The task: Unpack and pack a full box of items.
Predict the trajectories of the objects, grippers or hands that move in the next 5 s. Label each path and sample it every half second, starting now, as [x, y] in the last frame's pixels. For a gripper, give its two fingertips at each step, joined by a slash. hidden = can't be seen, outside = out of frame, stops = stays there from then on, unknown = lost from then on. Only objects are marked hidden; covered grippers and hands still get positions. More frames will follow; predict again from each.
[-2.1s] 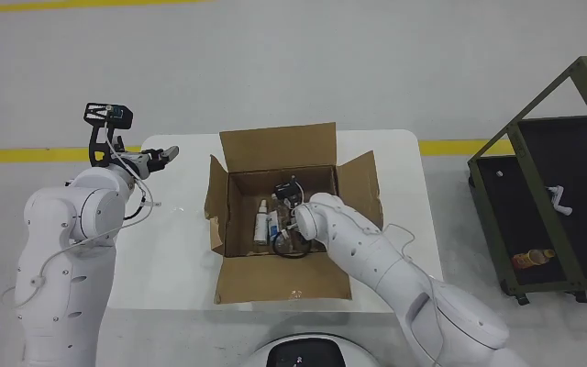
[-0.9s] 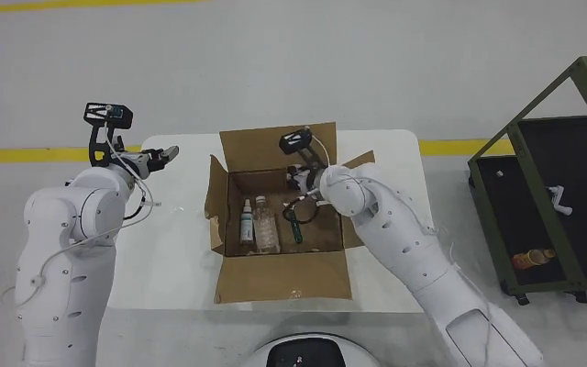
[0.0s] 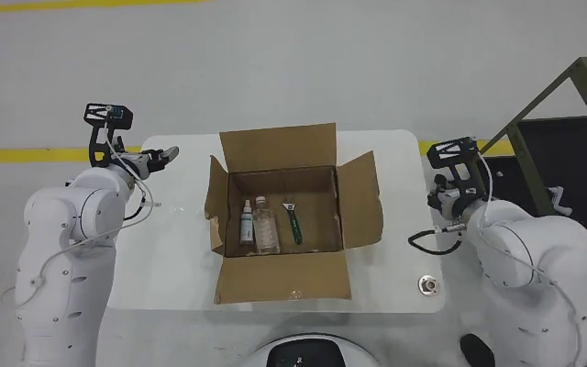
round metal flange: [428, 285] [428, 285] [428, 285] [428, 285] [428, 285] [428, 285] [428, 285] [428, 285] [428, 284] [432, 265] [436, 246]
robot's right gripper: [432, 186]/[433, 186] [430, 258]/[432, 258] [408, 270]/[447, 265] [399, 276]/[449, 265] [423, 291]/[466, 282] [427, 292]/[449, 287] [426, 293]/[450, 288] [423, 292]/[448, 288] [424, 292]/[445, 288] [425, 292]/[442, 289] [427, 284]/[437, 282]

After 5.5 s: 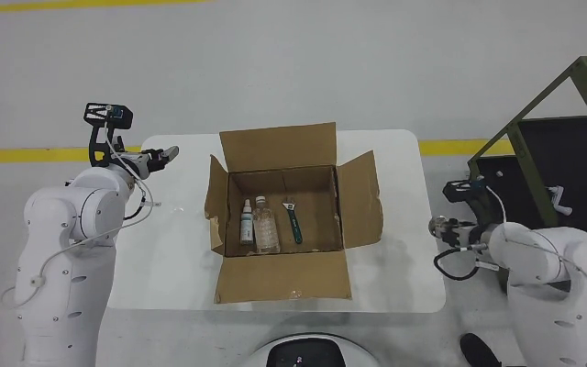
round metal flange: [439, 227] [417, 210] [395, 193] [385, 193] [339, 193] [327, 196] hidden hidden hidden hidden hidden
robot's right gripper: [436, 233]/[447, 232] [418, 202]/[428, 199] [392, 201]/[402, 196] [387, 203]/[397, 197] [335, 207]/[344, 200] [325, 207]/[333, 200] [315, 209]/[322, 202] [307, 214]/[313, 207] [304, 216]/[311, 209] [307, 218]/[313, 211] [299, 223]/[319, 202]

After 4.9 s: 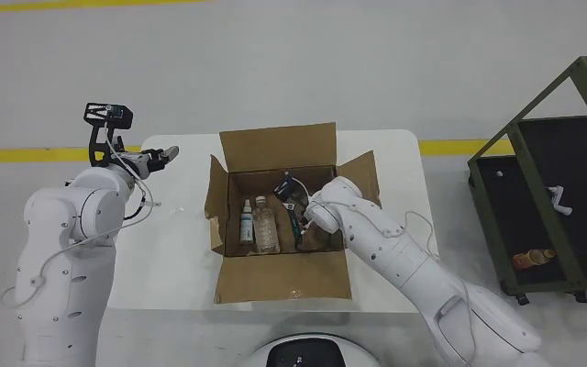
robot's left gripper: [117, 147]/[180, 151] [117, 147]/[180, 151] [117, 147]/[180, 151] [117, 147]/[180, 151] [117, 147]/[180, 151] [117, 147]/[180, 151] [117, 147]/[180, 151] [117, 147]/[180, 151] [117, 147]/[180, 151] [138, 159]/[196, 168] [138, 163]/[196, 173]
robot's right gripper: [301, 223]/[318, 205] [292, 184]/[300, 177] [322, 137]/[322, 137] [339, 122]/[340, 122] [414, 116]/[414, 116] [423, 197]/[423, 196] [365, 206]/[365, 206] [332, 220]/[332, 220] [327, 219]/[328, 218] [334, 213]/[334, 212] [333, 212]/[333, 212]

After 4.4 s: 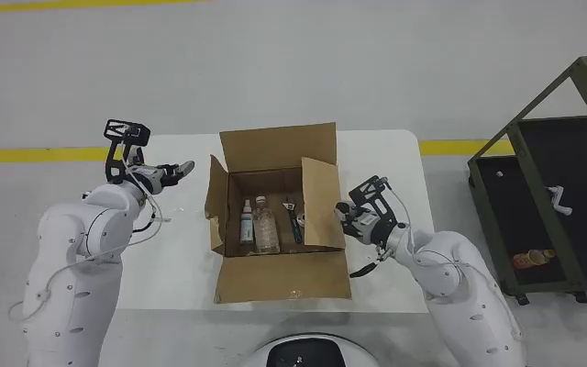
robot's left gripper: [137, 156]/[196, 166] [137, 164]/[195, 174] [161, 161]/[213, 194] [178, 175]/[194, 186] [191, 195]/[191, 195] [220, 196]/[220, 197] [219, 191]/[220, 191] [238, 190]/[239, 190] [261, 207]/[261, 207] [259, 209]/[260, 209] [256, 197]/[257, 198]
robot's right gripper: [333, 212]/[333, 212] [333, 212]/[333, 212] [334, 213]/[335, 213] [334, 214]/[334, 213] [333, 212]/[333, 212] [324, 222]/[324, 222] [341, 189]/[342, 189] [390, 184]/[390, 184] [397, 179]/[398, 178] [391, 180]/[391, 180] [388, 182]/[388, 182]

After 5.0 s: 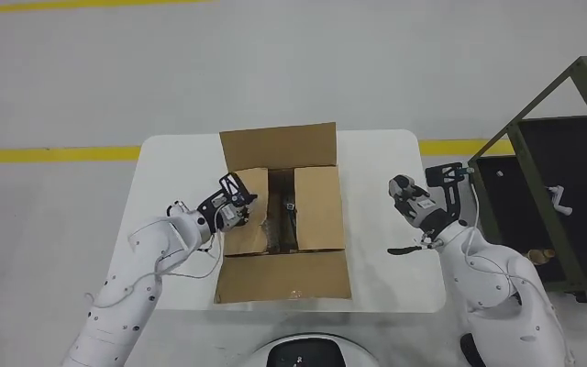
robot's left gripper: [256, 197]/[257, 198] [238, 158]/[267, 216] [234, 164]/[263, 227] [205, 157]/[245, 210] [176, 183]/[218, 235] [169, 212]/[201, 271] [171, 212]/[202, 272] [166, 244]/[189, 302] [197, 259]/[212, 319] [215, 246]/[227, 303] [229, 253]/[237, 281]
robot's right gripper: [388, 182]/[388, 182] [383, 184]/[384, 184] [376, 183]/[376, 183] [372, 187]/[372, 186] [365, 187]/[365, 187] [362, 187]/[363, 187] [361, 184]/[362, 184] [365, 189]/[366, 189] [363, 190]/[363, 190] [368, 191]/[368, 191] [370, 192]/[371, 192]

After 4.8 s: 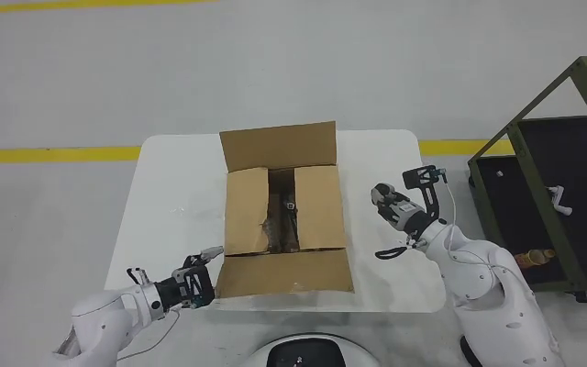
cardboard box: [284, 210] [280, 202] [281, 210] [284, 217] [284, 218] [284, 218] [284, 218] [284, 218] [284, 221] [287, 232] [287, 237]
clear plastic bottle: [265, 226] [264, 230] [269, 244] [280, 242] [283, 240] [283, 240] [283, 240] [283, 240] [283, 240] [282, 240] hidden
green-handled wrench: [293, 223] [292, 225] [295, 237] [298, 241] [299, 241] [299, 241] [299, 241] [299, 241] [299, 241] [298, 241] hidden
robot's left gripper: [218, 243]/[232, 291] [239, 271]/[239, 272] [251, 276]/[251, 276] [247, 280]/[248, 293] [222, 223]/[243, 279] [224, 218]/[244, 272] [218, 218]/[240, 270] [221, 219]/[243, 272] [216, 217]/[240, 269] [209, 220]/[235, 271] [203, 223]/[231, 272]
robot's right gripper: [370, 192]/[370, 192] [372, 190]/[372, 190] [390, 181]/[390, 181] [390, 182]/[391, 182] [377, 186]/[378, 186] [351, 168]/[352, 168] [353, 163]/[353, 163] [354, 146]/[355, 146] [325, 147]/[325, 147] [320, 156]/[321, 156] [316, 183]/[316, 183]

